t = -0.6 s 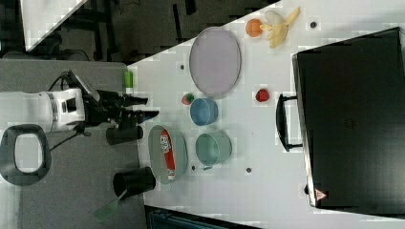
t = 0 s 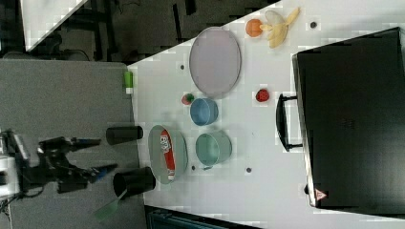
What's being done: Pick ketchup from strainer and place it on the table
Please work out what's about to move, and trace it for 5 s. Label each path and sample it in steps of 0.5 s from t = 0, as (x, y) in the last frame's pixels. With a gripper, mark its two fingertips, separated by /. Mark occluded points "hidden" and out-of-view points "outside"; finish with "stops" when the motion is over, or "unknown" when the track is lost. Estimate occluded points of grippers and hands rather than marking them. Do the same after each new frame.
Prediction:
red ketchup bottle: (168, 153) (168, 153) (168, 153) (168, 153) (168, 153) (168, 153) (168, 153) (158, 153) (144, 152) (143, 140) (142, 129)
black robot gripper: (101, 142)/(117, 166) (104, 144)/(118, 155) (114, 148)/(126, 152) (131, 153)/(141, 154) (146, 156)/(153, 155) (157, 154)/(160, 154) (169, 152)/(168, 153) (163, 152)/(160, 152) (151, 152)/(148, 152) (149, 140)/(149, 139) (147, 127)/(151, 126)

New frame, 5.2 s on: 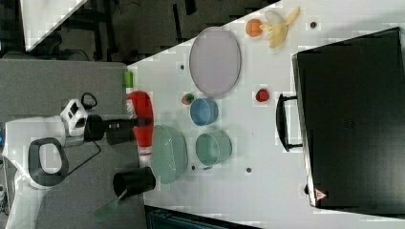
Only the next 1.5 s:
red ketchup bottle: (142, 124) (173, 127) (203, 131) (230, 133)
black robot gripper: (147, 121)/(151, 121) (180, 126)/(181, 125) (212, 131)/(211, 130) (241, 135)/(237, 134)

